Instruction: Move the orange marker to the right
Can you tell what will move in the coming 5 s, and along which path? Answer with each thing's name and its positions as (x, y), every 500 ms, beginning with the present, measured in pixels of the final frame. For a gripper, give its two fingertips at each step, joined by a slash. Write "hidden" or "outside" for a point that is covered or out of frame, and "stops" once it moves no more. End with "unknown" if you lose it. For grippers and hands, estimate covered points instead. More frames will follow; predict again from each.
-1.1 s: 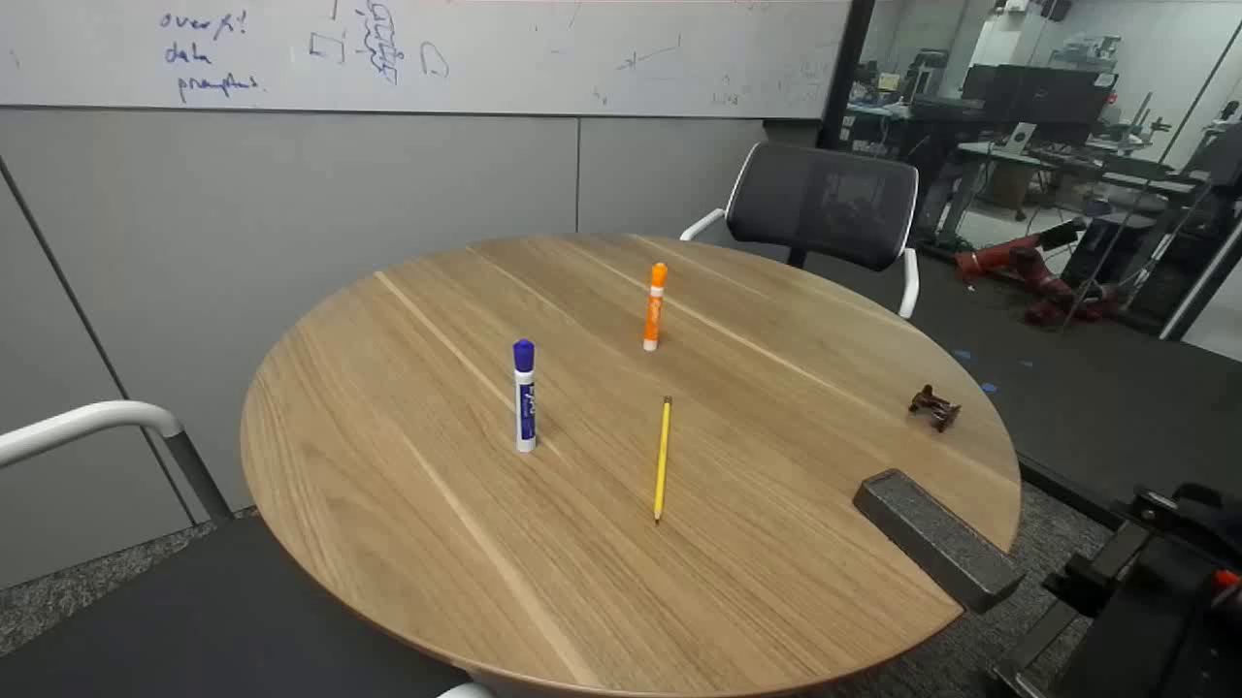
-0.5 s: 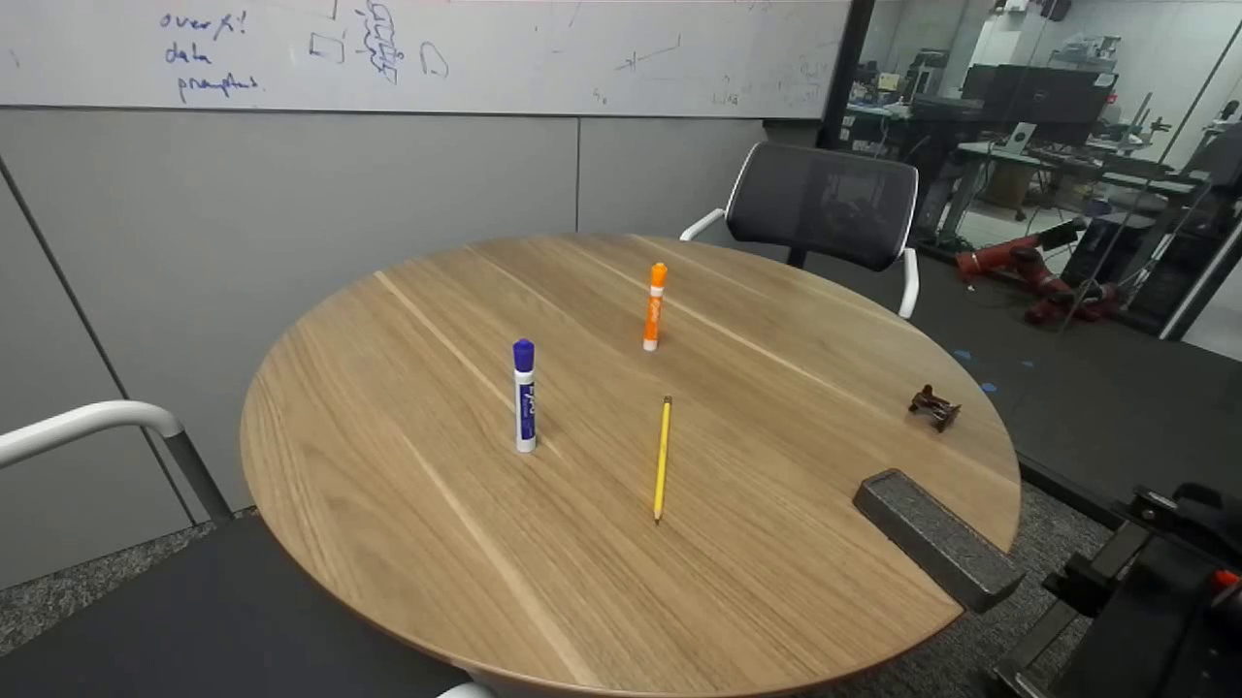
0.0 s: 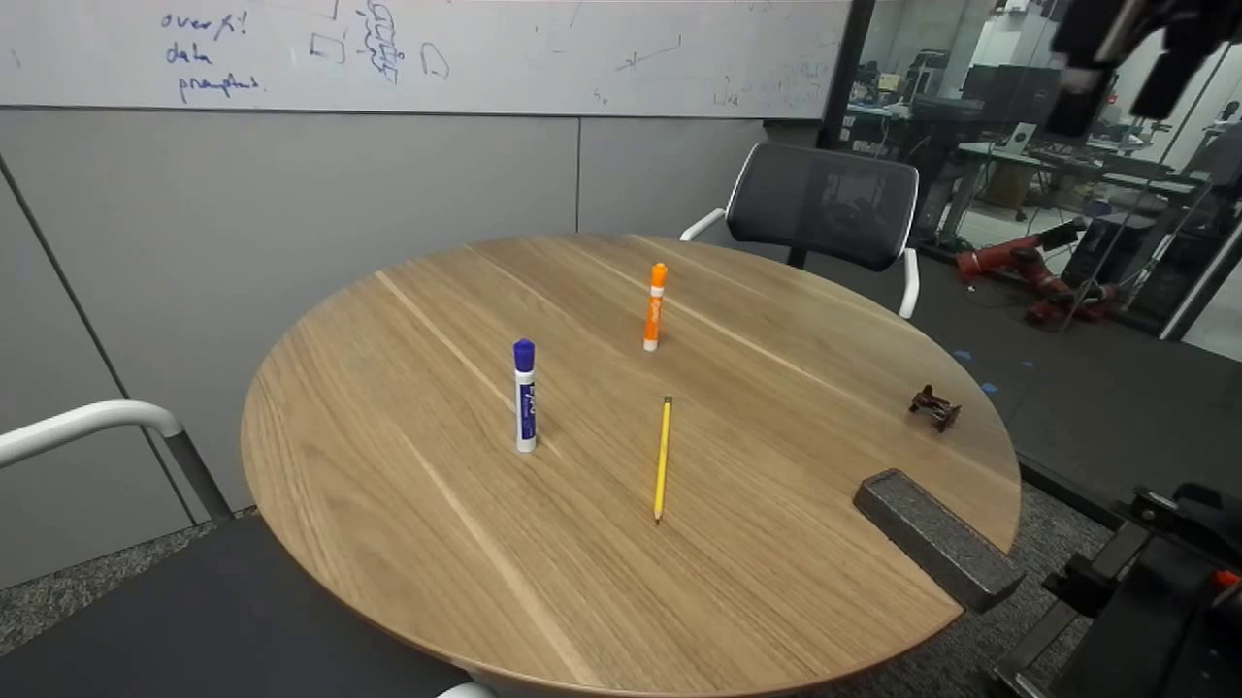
orange marker: (654, 306) (654, 306) (654, 306) (654, 306) (654, 306) (653, 306) (663, 291) (704, 256) (784, 246) (824, 265) (872, 291)
black robot gripper: (1063, 132)/(1149, 116) (874, 189)/(955, 177) (724, 240)/(802, 235) (651, 274)/(727, 278) (623, 286)/(695, 293) (628, 299)/(675, 304) (652, 294)/(672, 296) (694, 262)/(712, 263) (773, 254)/(793, 250) (813, 272)/(832, 269) (862, 295)/(881, 296)

